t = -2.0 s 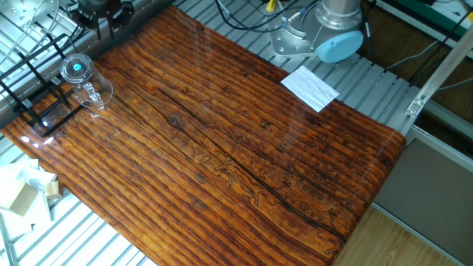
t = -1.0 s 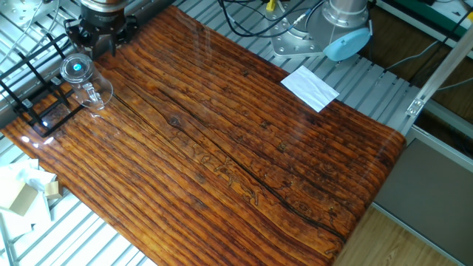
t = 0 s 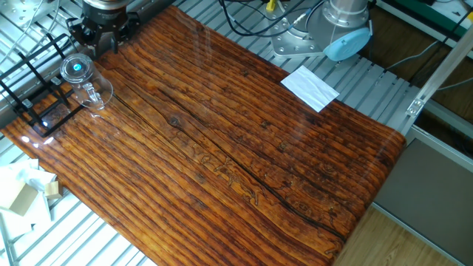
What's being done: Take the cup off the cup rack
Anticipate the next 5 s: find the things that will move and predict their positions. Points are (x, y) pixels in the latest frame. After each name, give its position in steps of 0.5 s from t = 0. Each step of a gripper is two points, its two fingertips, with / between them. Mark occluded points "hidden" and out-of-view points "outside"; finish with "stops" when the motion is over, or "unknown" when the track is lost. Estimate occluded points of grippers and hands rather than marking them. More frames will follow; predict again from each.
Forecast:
gripper: (115, 50)/(96, 53) (116, 52)/(96, 55) (113, 56)/(92, 59) (112, 58)/(92, 61) (105, 70)/(84, 75) (102, 86)/(81, 91) (97, 98)/(76, 104) (99, 106)/(78, 112) (103, 104)/(80, 112) (106, 104)/(84, 113) (106, 102)/(84, 110)

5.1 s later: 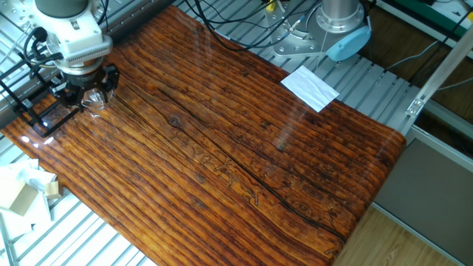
clear plastic cup with handle: (86, 81) (86, 81) (86, 80) (87, 78) (87, 73) (86, 66) (87, 61) (86, 56) (86, 49) (85, 43) (92, 41)
gripper: (106, 101)/(84, 110) (105, 100)/(85, 108) (99, 103)/(95, 104) (96, 101)/(96, 101) (96, 95)/(95, 95) (94, 87)/(93, 87) (94, 82)/(94, 82) (92, 75)/(92, 75) (90, 69)/(90, 69) (88, 63)/(88, 63) (96, 61)/(95, 61)

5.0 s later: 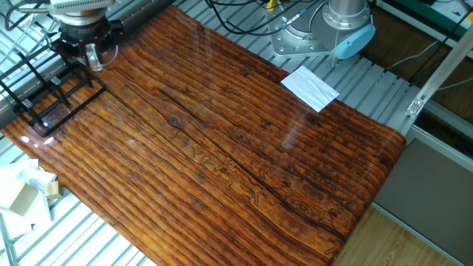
clear plastic cup with handle: (92, 41) (118, 53) (145, 63) (161, 79) (174, 97) (182, 111) (190, 124) (197, 132) (201, 139) (210, 149) (220, 156)
gripper: (94, 61)/(94, 61) (112, 68)/(111, 68) (133, 80)/(132, 80) (150, 98)/(149, 98) (161, 117)/(160, 117) (164, 132)/(164, 132) (172, 143)/(172, 143) (179, 149)/(178, 149) (183, 159)/(182, 159) (196, 166)/(196, 166) (203, 172)/(202, 172)

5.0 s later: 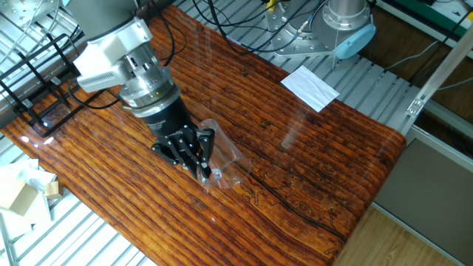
clear plastic cup with handle: (220, 156) (224, 162) (225, 168) (225, 170) (225, 171) (226, 173) (226, 175) (222, 181) (215, 191) (206, 203) (204, 205)
gripper: (203, 172)/(202, 172) (207, 178)/(207, 178) (210, 185)/(208, 185) (211, 187)/(207, 188) (212, 188)/(207, 189) (214, 188)/(209, 189) (214, 189)/(207, 191) (214, 190)/(203, 194) (216, 190)/(201, 195) (211, 189)/(196, 194) (176, 180)/(159, 183)

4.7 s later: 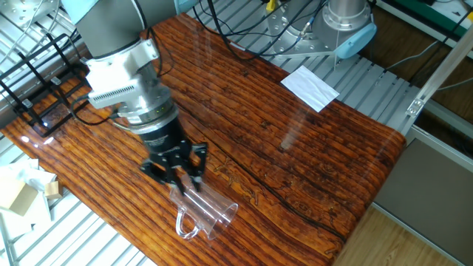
gripper: (200, 187)/(185, 191) (166, 174)/(149, 177) (138, 162)/(121, 164) (114, 143)/(95, 143) (121, 137)/(104, 136) (133, 141)/(120, 138) (121, 140)/(108, 137) (104, 141)/(91, 139) (112, 151)/(103, 150) (127, 163)/(119, 161) (115, 162)/(109, 160)

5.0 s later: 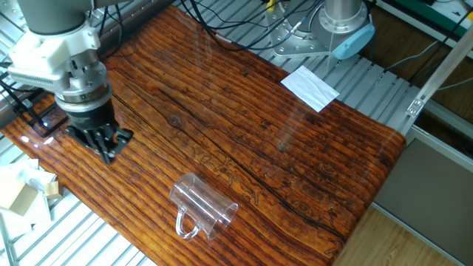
gripper: (115, 162)/(109, 160) (102, 151)/(96, 150) (95, 147)/(91, 146) (92, 146)/(88, 145) (93, 144)/(89, 143) (93, 141)/(89, 140) (88, 135)/(84, 134) (82, 127)/(78, 127) (112, 138)/(108, 137) (136, 144)/(132, 143) (139, 144)/(135, 142)

